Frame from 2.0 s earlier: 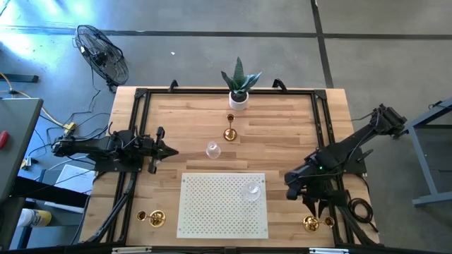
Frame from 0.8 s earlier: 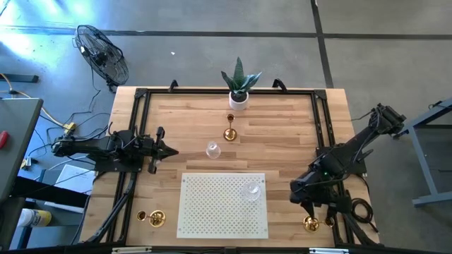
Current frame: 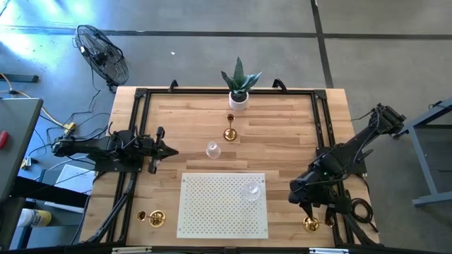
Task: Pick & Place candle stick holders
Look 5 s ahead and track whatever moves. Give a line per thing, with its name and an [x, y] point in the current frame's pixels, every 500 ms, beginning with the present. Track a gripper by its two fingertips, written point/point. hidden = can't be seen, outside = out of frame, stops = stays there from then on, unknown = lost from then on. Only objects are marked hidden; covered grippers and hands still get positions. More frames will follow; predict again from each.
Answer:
robot's right gripper: [313, 221]/[326, 224] [311, 220]/[324, 224] [312, 219]/[325, 223] [314, 218]/[327, 222] [316, 219]/[329, 223] [316, 220]/[329, 224] [318, 219]/[329, 223] [319, 219]/[328, 222] [321, 220]/[327, 222] stops

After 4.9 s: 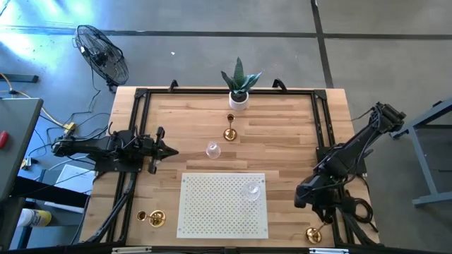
tall gold candlestick holder: [319, 229] [314, 229] [311, 232] [312, 237] [298, 228] [299, 213] [296, 204] [290, 199] [289, 199] [272, 167] [261, 147]
robot's right gripper: [323, 221]/[323, 221] [323, 219]/[323, 219] [325, 219]/[325, 219] [325, 219]/[325, 219] [312, 204]/[312, 204] [312, 185]/[312, 185] [311, 177]/[310, 177] [306, 173]/[306, 173] [307, 175]/[307, 175] [293, 149]/[293, 149] [288, 139]/[288, 139]

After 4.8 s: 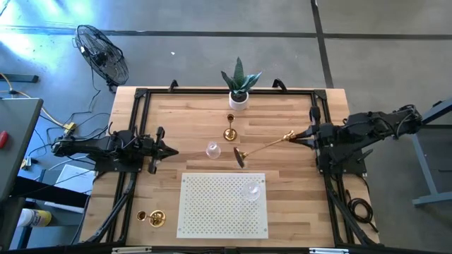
tall gold candlestick holder: [261, 148] [261, 147] [261, 145] [261, 146] [261, 140] [259, 135] [254, 133] [244, 132] [232, 131] [228, 135] [229, 138]
robot's left gripper: [179, 154]/[179, 154] [179, 154]/[179, 154] [179, 154]/[179, 154] [174, 146]/[174, 146] [173, 141]/[171, 149] [174, 132]/[172, 144] [206, 112]/[205, 124] [221, 109]/[222, 122] [225, 118]/[225, 130] [226, 124]/[228, 135] [225, 127]/[228, 137]
robot's right gripper: [289, 140]/[289, 140] [288, 137]/[288, 137] [288, 138]/[288, 138] [288, 139]/[288, 139] [288, 139]/[288, 138] [283, 130]/[283, 130] [278, 133]/[278, 133] [274, 133]/[274, 133] [256, 131]/[256, 131] [254, 133]/[254, 133] [254, 135]/[254, 135]

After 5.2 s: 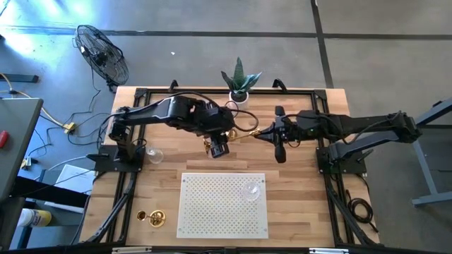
tall gold candlestick holder: [230, 140] [230, 138] [230, 137] [230, 136] [230, 135] [230, 134] [230, 132] [230, 132] [228, 133] [224, 137] [203, 140]
robot's left gripper: [225, 128]/[227, 138] [225, 131]/[227, 141] [225, 133]/[227, 144] [224, 131]/[227, 141] [225, 134]/[227, 144] [223, 133]/[223, 133] [223, 132]/[223, 132] [223, 131]/[223, 131] [223, 134]/[223, 134] [217, 138]/[217, 138] [200, 144]/[200, 144]
robot's right gripper: [254, 135]/[254, 135] [254, 134]/[254, 134] [254, 134]/[254, 134] [254, 135]/[254, 135] [254, 135]/[254, 135] [254, 133]/[254, 133] [254, 134]/[254, 131] [257, 135]/[257, 132] [262, 135]/[262, 132] stops

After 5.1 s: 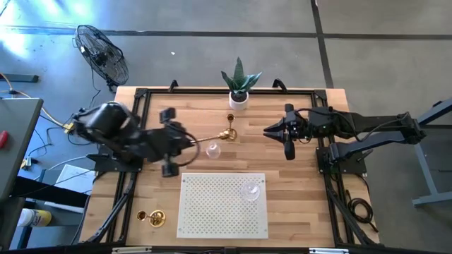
tall gold candlestick holder: [198, 140] [167, 170] [148, 167] [156, 169] [163, 171] [171, 173] [181, 175] [191, 178] [194, 179] [187, 196] [184, 216]
robot's left gripper: [195, 144]/[195, 144] [167, 172]/[167, 173] [154, 168]/[154, 169] [156, 151]/[156, 152] [161, 171]/[161, 172] [180, 171]/[180, 172] [192, 178]/[192, 178] [202, 183]/[201, 183] [203, 183]/[202, 183] [189, 200]/[189, 200] [189, 224]/[189, 224]
robot's right gripper: [262, 134]/[263, 131] [262, 130]/[263, 127] [267, 118]/[268, 115] [264, 123]/[265, 120] [264, 129]/[264, 126] [263, 129]/[263, 126] [263, 135]/[264, 132] stops

